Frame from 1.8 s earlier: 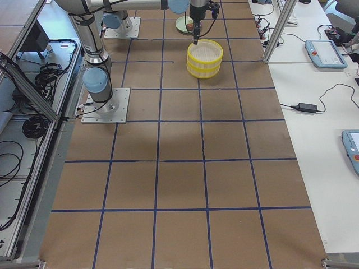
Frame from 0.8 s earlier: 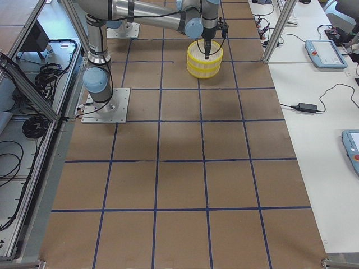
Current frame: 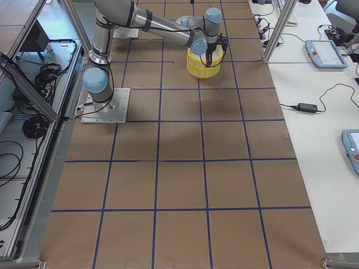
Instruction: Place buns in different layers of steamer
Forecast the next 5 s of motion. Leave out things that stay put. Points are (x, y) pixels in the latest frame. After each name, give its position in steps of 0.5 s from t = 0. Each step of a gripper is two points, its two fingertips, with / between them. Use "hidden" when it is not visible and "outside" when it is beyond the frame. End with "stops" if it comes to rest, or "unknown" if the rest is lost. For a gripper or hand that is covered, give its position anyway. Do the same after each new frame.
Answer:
yellow steamer layer: (205, 54) (204, 51) (204, 49) (201, 50) (199, 53) (198, 55) (198, 56) (198, 58) stops
robot's left gripper: outside/(192, 3) outside/(191, 4) outside outside/(193, 1) (189, 6)/(190, 12) (188, 13)/(189, 18) (188, 17)/(188, 19) (191, 15)/(191, 15) (203, 17)/(203, 18) (205, 36)/(205, 36) (200, 52)/(201, 53)
robot's right gripper: (207, 62)/(208, 67) (208, 64)/(208, 65) (207, 59)/(207, 60) (200, 57)/(200, 58) (200, 68)/(200, 69) (199, 71)/(199, 72) stops

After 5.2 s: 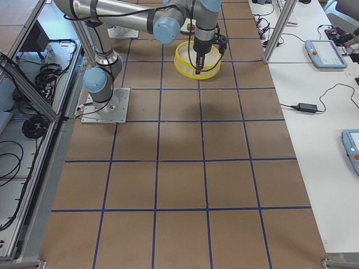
yellow steamer layer: (197, 59) (197, 53) (196, 48) (199, 49) (203, 51) (206, 53) stops
robot's left gripper: (200, 52)/(201, 54) (203, 40)/(206, 45) (204, 22)/(205, 29) (195, 20)/(195, 26) (190, 22)/(189, 27) (189, 24)/(189, 26) (193, 17)/(193, 17) (196, 14)/(196, 15) (197, 15)/(198, 16) (202, 15)/(202, 15) (202, 26)/(203, 27)
robot's right gripper: (198, 73)/(198, 74) (196, 70)/(196, 71) (196, 58)/(195, 59) (203, 55)/(203, 56) (203, 60)/(203, 61) (204, 62)/(204, 63) (204, 62)/(204, 63) (202, 65)/(202, 66) (202, 65)/(202, 66) (204, 60)/(203, 66) (203, 50)/(201, 61)

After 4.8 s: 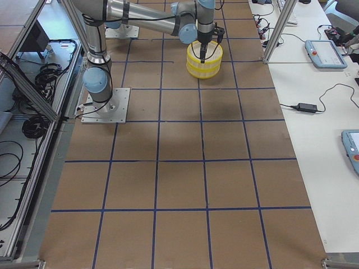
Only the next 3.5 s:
robot's left gripper: (203, 20)/(203, 20) (200, 35)/(201, 36) (201, 44)/(202, 46) (202, 41)/(205, 45) (202, 25)/(205, 30) outside/(193, 1) outside outside
robot's right gripper: (205, 53)/(203, 63) (199, 51)/(198, 62) (199, 50)/(198, 62) (200, 48)/(200, 60) (201, 46)/(201, 58) (202, 39)/(203, 51) (201, 37)/(203, 49) (198, 35)/(200, 47)

